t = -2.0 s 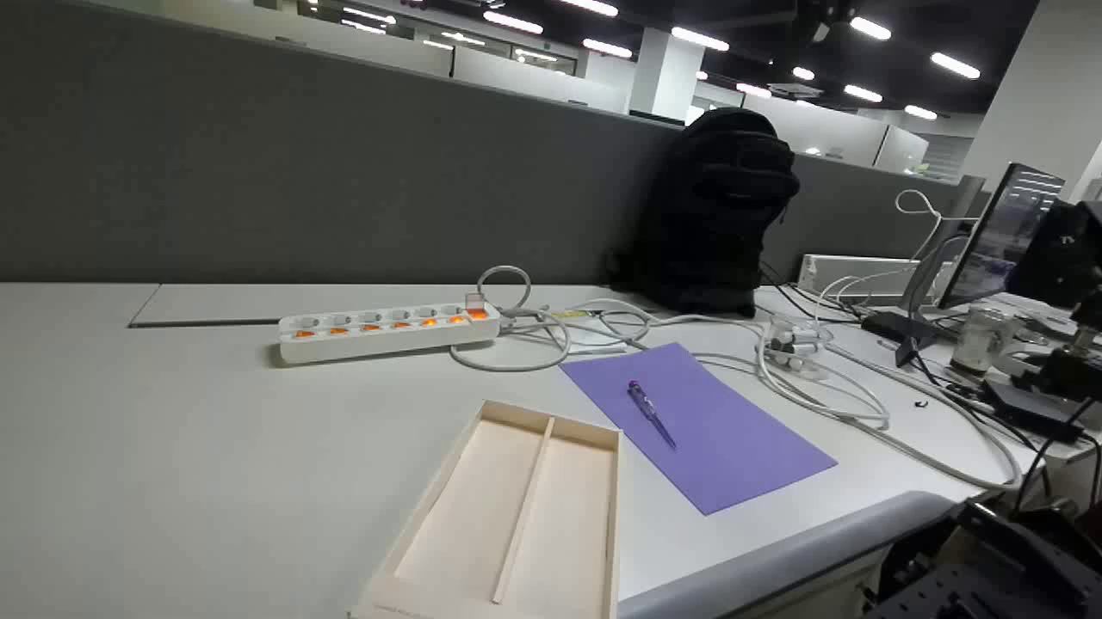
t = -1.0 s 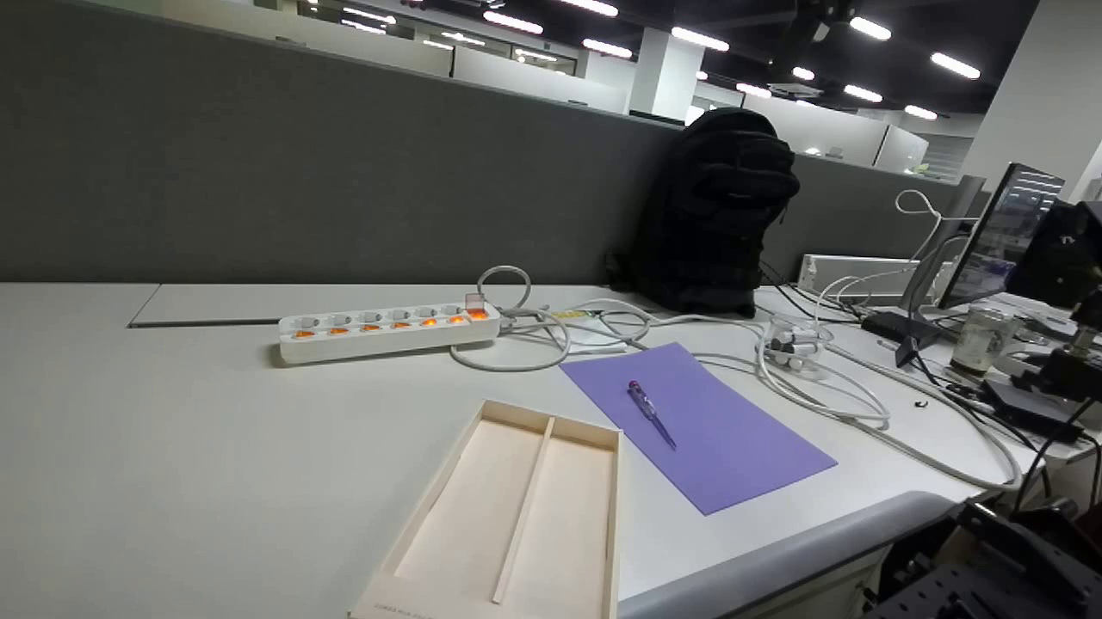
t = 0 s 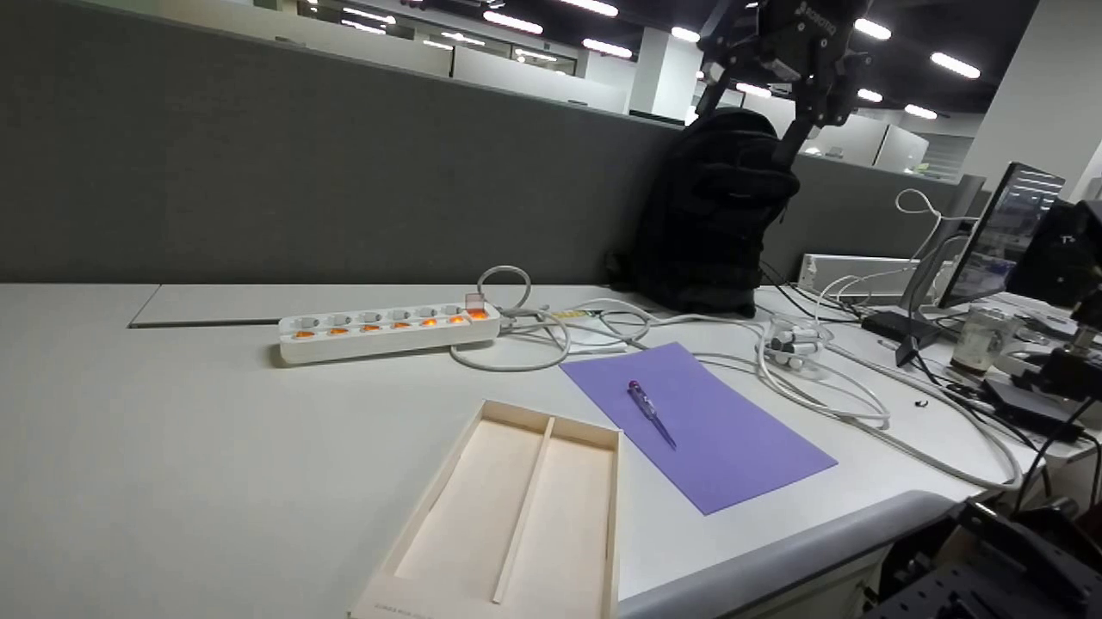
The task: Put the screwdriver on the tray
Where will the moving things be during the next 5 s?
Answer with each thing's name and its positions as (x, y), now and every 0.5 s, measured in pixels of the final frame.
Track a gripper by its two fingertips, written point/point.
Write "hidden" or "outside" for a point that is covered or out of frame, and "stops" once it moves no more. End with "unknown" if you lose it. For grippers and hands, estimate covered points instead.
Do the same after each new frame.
gripper: (777, 159)/(706, 118) (783, 241)/(716, 210) (770, 250)/(706, 228) (756, 266)/(694, 260) (754, 273)/(692, 270) (746, 297)/(687, 295) (725, 353)/(670, 355) (697, 380)/(645, 385) (672, 396)/(632, 402) (656, 399)/(641, 401) (654, 398)/(645, 400)

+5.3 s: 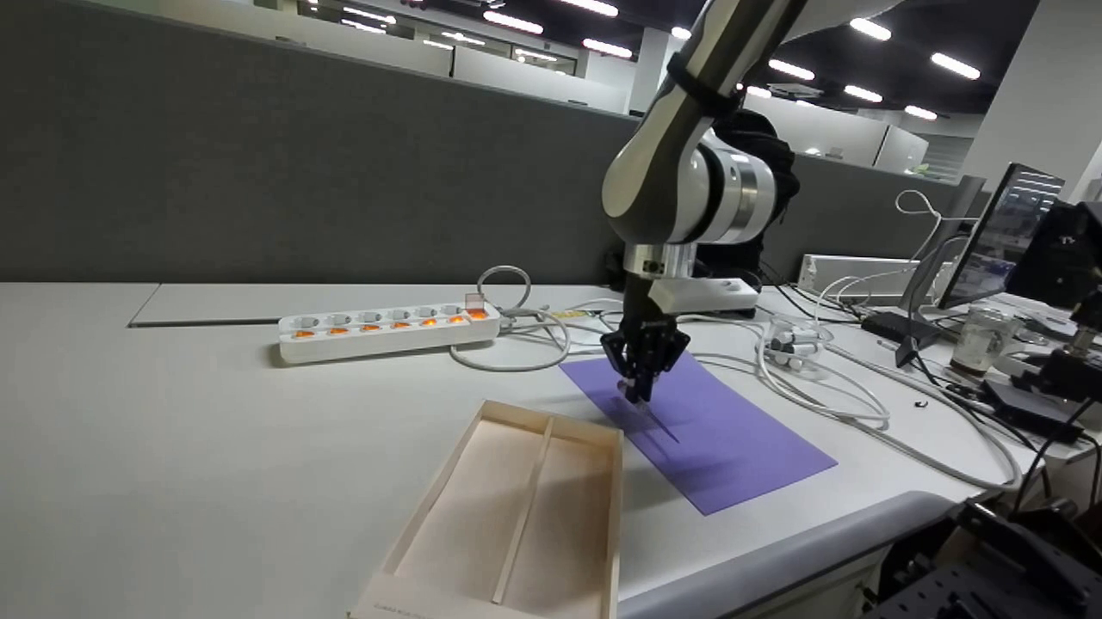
clear-handled screwdriver: (642, 406) (618, 379) (592, 384) (565, 398) (557, 401) (558, 398) (559, 396) (560, 395) (560, 395) (560, 394) (566, 371)
gripper: (642, 397)/(633, 399) (614, 363)/(604, 364) (593, 394)/(583, 395) (565, 404)/(554, 404) (573, 414)/(533, 414) (596, 407)/(529, 405) (615, 378)/(552, 371) (619, 379)/(559, 369) (601, 392)/(543, 381) (576, 392)/(544, 385) (567, 389)/(554, 386)

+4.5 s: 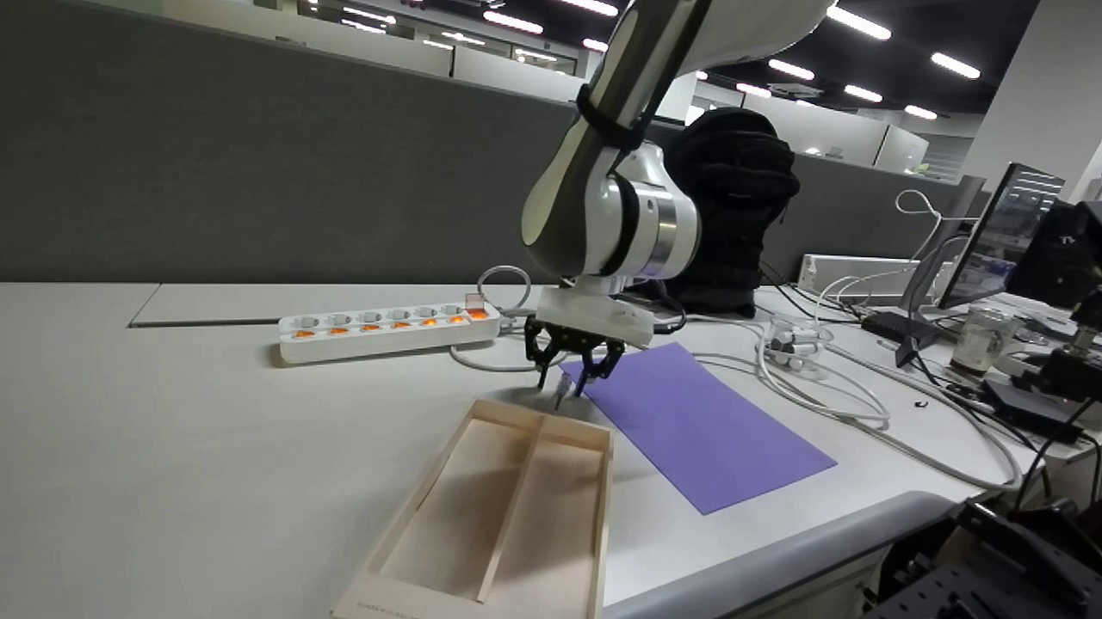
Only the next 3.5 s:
clear-handled screwdriver: (560, 395) (565, 372) (570, 357) (567, 392) (565, 426) (564, 454) (568, 457) (573, 460)
gripper: (577, 392)/(543, 384) (566, 389)/(554, 387) (575, 349)/(562, 348) (579, 358)/(565, 358) (572, 415)/(557, 416) (563, 447)/(547, 448) (566, 437)/(550, 438) (592, 436)/(560, 437)

